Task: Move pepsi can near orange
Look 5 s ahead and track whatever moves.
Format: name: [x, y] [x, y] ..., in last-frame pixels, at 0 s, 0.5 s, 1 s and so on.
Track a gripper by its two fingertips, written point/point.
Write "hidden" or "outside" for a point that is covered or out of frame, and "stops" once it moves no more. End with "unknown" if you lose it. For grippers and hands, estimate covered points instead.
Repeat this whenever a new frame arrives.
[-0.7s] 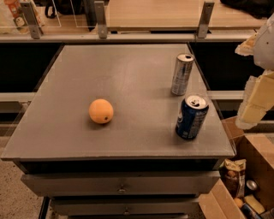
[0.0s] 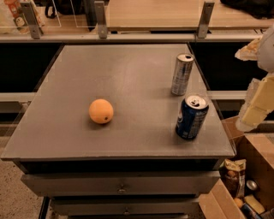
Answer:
blue pepsi can: [192, 117] [192, 117] [192, 117] [192, 117] [192, 117] [190, 119] [189, 120] [188, 121] [190, 117] [188, 109] [176, 102]
robot gripper: [236, 56]/[239, 127] [227, 67]/[231, 133] [218, 79]/[222, 138] [207, 86]/[211, 141] [193, 85]/[196, 142] [186, 89]/[187, 137] [180, 93]/[179, 131] [175, 98]/[174, 127] [175, 95]/[176, 119] [173, 87]/[173, 108] [161, 80]/[162, 101]

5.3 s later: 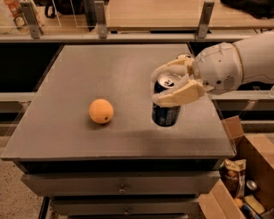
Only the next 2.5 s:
blue pepsi can: [167, 100] [152, 97] [140, 98] [129, 100] [118, 103] [115, 109]
robot gripper: [152, 79]/[153, 98] [137, 75]/[138, 95] [125, 76]/[125, 97] [114, 79]/[113, 100] [103, 82]/[102, 104] [100, 89]/[99, 111]

